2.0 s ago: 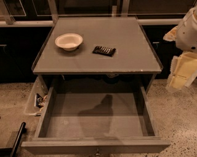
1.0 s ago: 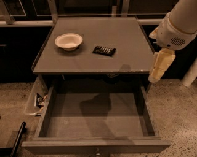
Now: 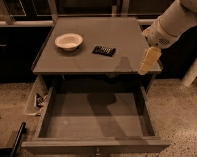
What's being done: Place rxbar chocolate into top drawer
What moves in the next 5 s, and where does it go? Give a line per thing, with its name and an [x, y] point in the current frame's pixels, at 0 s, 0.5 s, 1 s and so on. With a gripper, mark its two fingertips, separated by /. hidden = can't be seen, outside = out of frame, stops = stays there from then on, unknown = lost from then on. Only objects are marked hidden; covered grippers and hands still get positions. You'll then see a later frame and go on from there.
robot gripper: [141, 73]/[142, 34] [130, 71]/[133, 36] [123, 68]/[127, 39] [118, 67]/[124, 41] [114, 66]/[121, 43] [111, 65]/[118, 39] [107, 63]/[116, 35] [104, 62]/[114, 34] [102, 59]/[111, 33] [103, 59]/[113, 35] [104, 59]/[114, 37]

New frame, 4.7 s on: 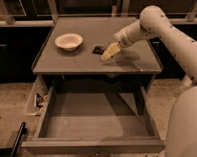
black rxbar chocolate bar: [104, 51] [104, 51] [104, 51] [104, 51] [104, 51] [104, 52] [104, 52] [107, 51] [110, 48] [116, 58] [121, 67]
robot gripper: [103, 59]/[114, 36] [104, 60]/[114, 38] [105, 61]/[115, 40] [104, 59]/[112, 42] [103, 58]/[110, 44] [104, 56]/[107, 47] [105, 55]/[108, 47] [107, 54]/[110, 46] [110, 52]/[113, 43] [116, 61]/[119, 52] [122, 71]/[126, 62]

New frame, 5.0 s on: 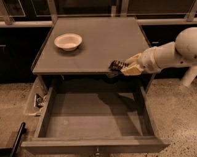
black rxbar chocolate bar: [121, 67] [120, 73] [118, 78] [120, 89] [118, 99] [117, 100] [113, 102] [110, 104] [109, 106] [108, 107] [108, 108]
robot gripper: [122, 71]/[126, 62] [121, 78]/[125, 67] [120, 84]/[124, 73] [121, 95]/[124, 84] [119, 104]/[122, 93] [117, 104]/[120, 94] [114, 106]/[116, 97] [111, 109]/[113, 100] [110, 110]/[112, 101] [109, 112]/[112, 101] [109, 117]/[114, 98]

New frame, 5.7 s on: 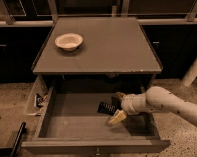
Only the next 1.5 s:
robot gripper: [110, 123]/[117, 93] [115, 124]/[122, 89] [125, 122]/[129, 82] [133, 120]/[135, 76]

